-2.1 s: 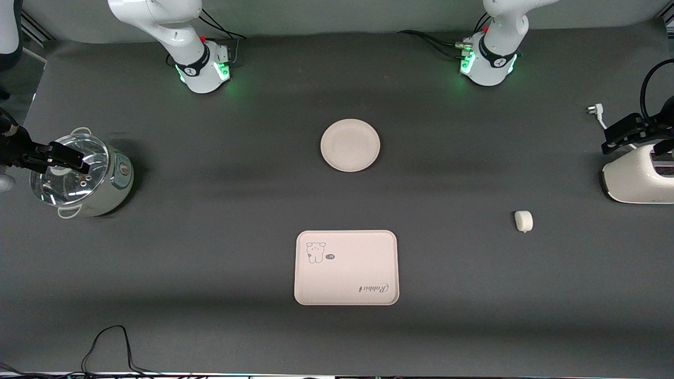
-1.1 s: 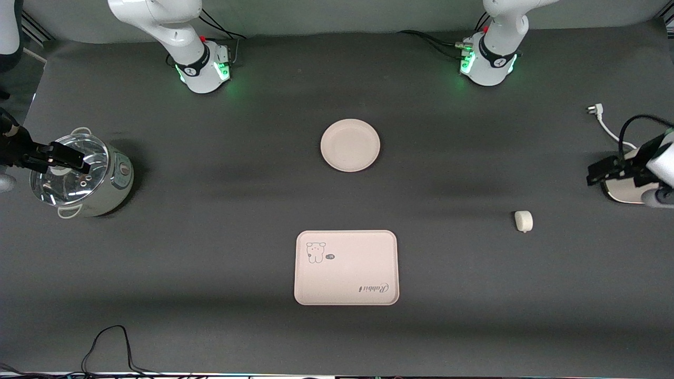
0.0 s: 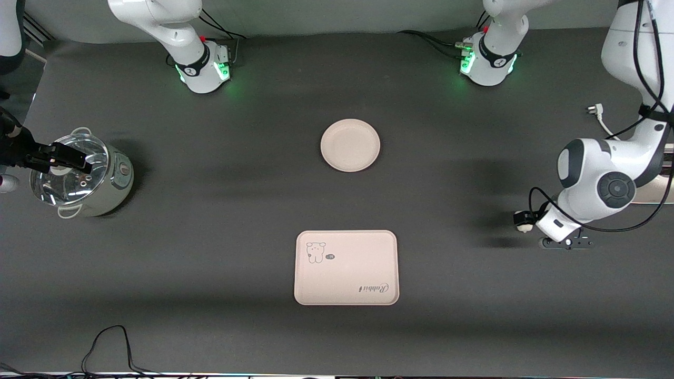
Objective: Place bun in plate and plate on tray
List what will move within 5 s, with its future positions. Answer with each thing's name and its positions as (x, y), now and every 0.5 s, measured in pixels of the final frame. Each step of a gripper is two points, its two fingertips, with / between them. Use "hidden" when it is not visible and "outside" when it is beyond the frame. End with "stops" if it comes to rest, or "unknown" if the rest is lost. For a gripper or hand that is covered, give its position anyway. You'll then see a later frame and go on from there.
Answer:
robot's left gripper: (519, 223)/(548, 223) (513, 222)/(534, 222) (527, 223)/(530, 223) (499, 187)/(503, 187) (434, 152)/(437, 153) (375, 145)/(378, 145) (364, 146)/(366, 146) (353, 142)/(359, 142) (345, 144)/(365, 142) stops

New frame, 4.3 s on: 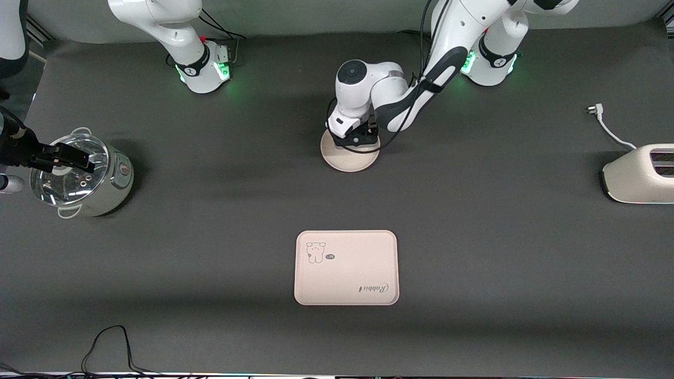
robot's left gripper: (343, 145)/(365, 143) (342, 146)/(368, 144) (341, 147)/(367, 146) (345, 164)/(372, 161) (372, 197)/(404, 196) (432, 220)/(468, 219) (484, 211)/(524, 211) (564, 191)/(609, 194) (587, 151)/(636, 152) (585, 142)/(634, 142) (584, 147)/(631, 147)
robot's right gripper: (53, 168)/(91, 169) (53, 168)/(91, 169) (53, 168)/(91, 169) (59, 166)/(98, 166) (99, 152)/(137, 153) (190, 124)/(228, 128) (275, 101)/(313, 103) (293, 108)/(327, 107) (306, 129)/(334, 125) (308, 144)/(333, 142) (307, 146)/(331, 145)

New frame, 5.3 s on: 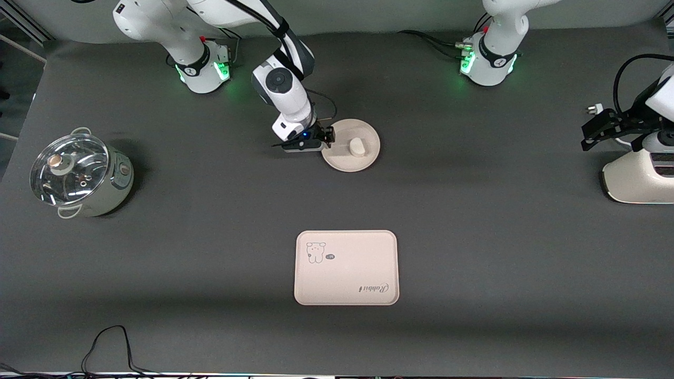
small white bun: (357, 146) (358, 149) (358, 150) (354, 143) (353, 132) (353, 167) (354, 216) (355, 255) (355, 259) (355, 262) (355, 265)
round cream plate: (350, 145) (351, 146) (352, 147) (346, 142) (344, 130) (345, 165) (346, 213) (347, 252) (347, 256) (347, 259) (347, 262)
robot's right gripper: (310, 147)/(329, 146) (318, 147)/(326, 147) (323, 147)/(324, 147) (318, 144)/(319, 144) (308, 131)/(310, 130) (312, 163)/(313, 163) (310, 223)/(311, 223) (311, 255)/(312, 255) (313, 260)/(314, 260) (308, 262)/(321, 263) (283, 251)/(311, 252)

